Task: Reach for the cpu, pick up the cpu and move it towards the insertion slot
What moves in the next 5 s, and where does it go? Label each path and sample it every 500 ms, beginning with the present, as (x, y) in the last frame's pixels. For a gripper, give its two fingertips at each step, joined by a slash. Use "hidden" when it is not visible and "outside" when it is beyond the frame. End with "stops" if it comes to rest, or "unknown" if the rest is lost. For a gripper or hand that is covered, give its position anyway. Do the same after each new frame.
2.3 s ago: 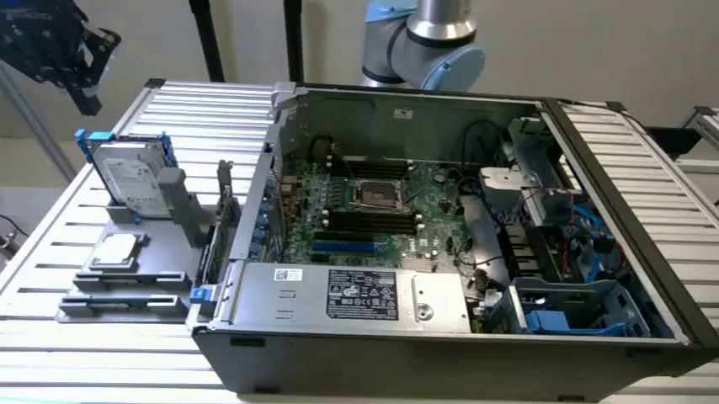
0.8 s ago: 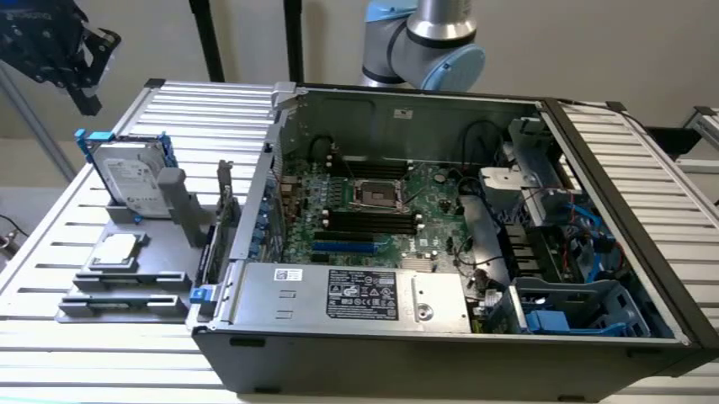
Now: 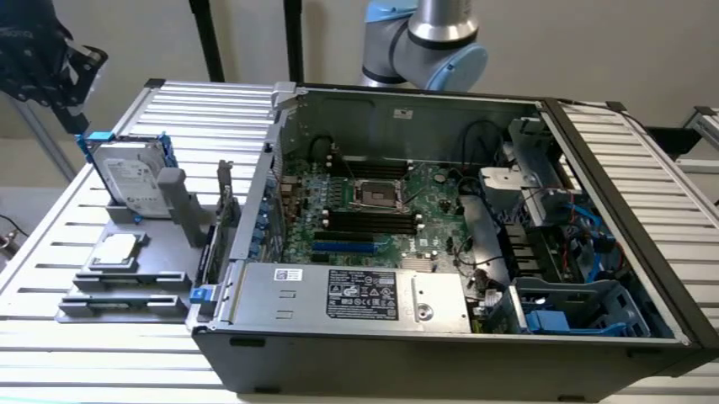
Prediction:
gripper: (82, 126)/(81, 125) (74, 137)/(74, 137) (65, 143)/(65, 143) (60, 146)/(59, 146) (65, 147)/(54, 147) (77, 151)/(45, 149) (90, 155)/(36, 153) (95, 160)/(37, 158) (99, 165)/(41, 163) (101, 171)/(45, 169) (104, 178)/(48, 176)

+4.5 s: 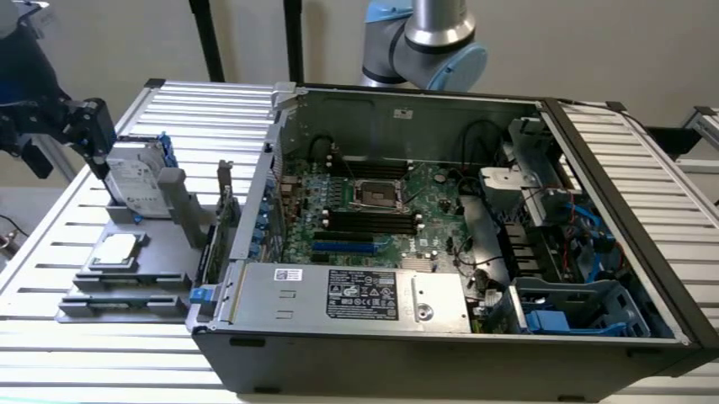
gripper: (101, 171)/(45, 169) (104, 178)/(48, 176) (106, 185)/(51, 183) (108, 191)/(54, 190) (111, 197)/(57, 196) (114, 203)/(61, 202) (117, 209)/(65, 208) (120, 213)/(68, 213) (122, 217)/(72, 217) (125, 222)/(75, 221) (127, 226)/(78, 226)

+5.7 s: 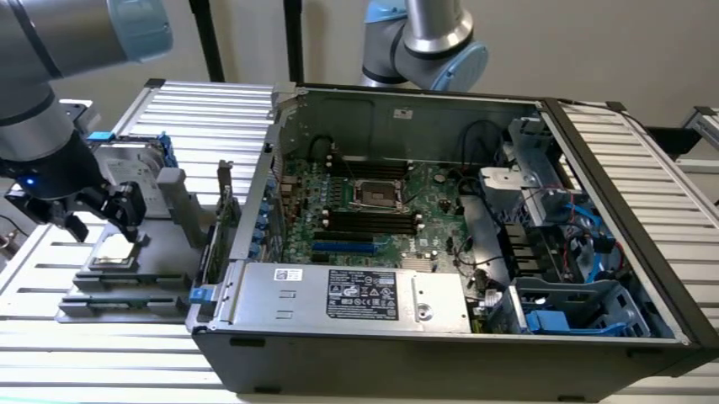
gripper: (129, 233)/(81, 232) (132, 236)/(84, 236) (134, 240)/(87, 239) (135, 241)/(89, 240) (135, 241)/(89, 241) (135, 242)/(89, 241) (135, 242)/(89, 241) stops

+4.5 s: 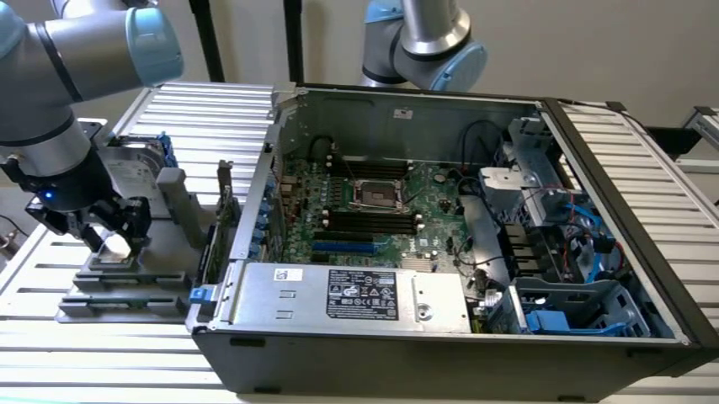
silver square CPU: (116, 249) (116, 249) (114, 246) (112, 241) (108, 231) (105, 222) (107, 211) (111, 201) (120, 188) (130, 176) (143, 166)
gripper: (133, 243)/(94, 242) (133, 243)/(95, 242) (131, 243)/(98, 242) (128, 238)/(94, 237) (123, 229)/(88, 228) (122, 220)/(86, 219) (127, 210)/(89, 209) (135, 200)/(96, 198) (144, 189)/(104, 187) (156, 178)/(115, 175) (171, 167)/(129, 165)

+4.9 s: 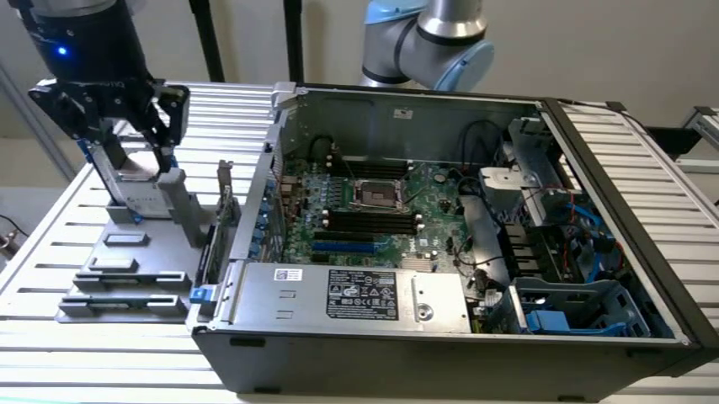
silver square CPU: (139, 167) (155, 159) (173, 153) (194, 151) (216, 151) (238, 150) (259, 149) (280, 148) (301, 147) (320, 144) (336, 141)
gripper: (168, 169)/(126, 167) (184, 160)/(142, 157) (203, 156)/(161, 153) (224, 156)/(182, 152) (245, 156)/(203, 153) (265, 156)/(224, 153) (285, 156)/(245, 153) (305, 156)/(266, 153) (325, 155)/(286, 152) (344, 154)/(306, 151) (358, 150)/(321, 147)

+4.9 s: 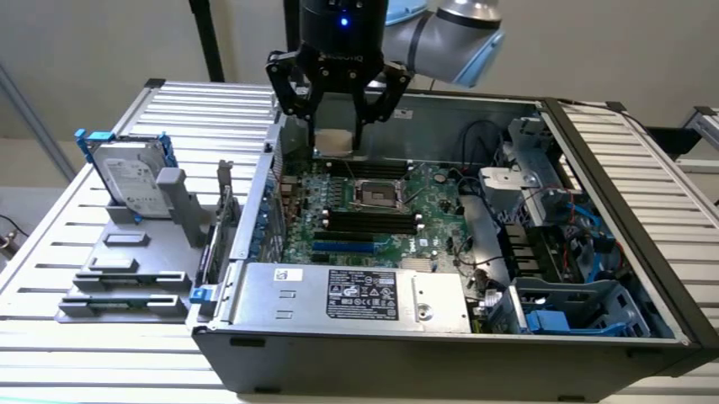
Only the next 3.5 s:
silver square CPU: (334, 141) (344, 137) (354, 133) (362, 130) (371, 127) (379, 123) (385, 121) (387, 120)
gripper: (356, 151)/(318, 148) (366, 146)/(330, 143) (375, 140)/(340, 137) (384, 135)/(350, 132) (393, 132)/(360, 129) (398, 129)/(366, 127) (401, 127)/(370, 124) (404, 126)/(373, 124)

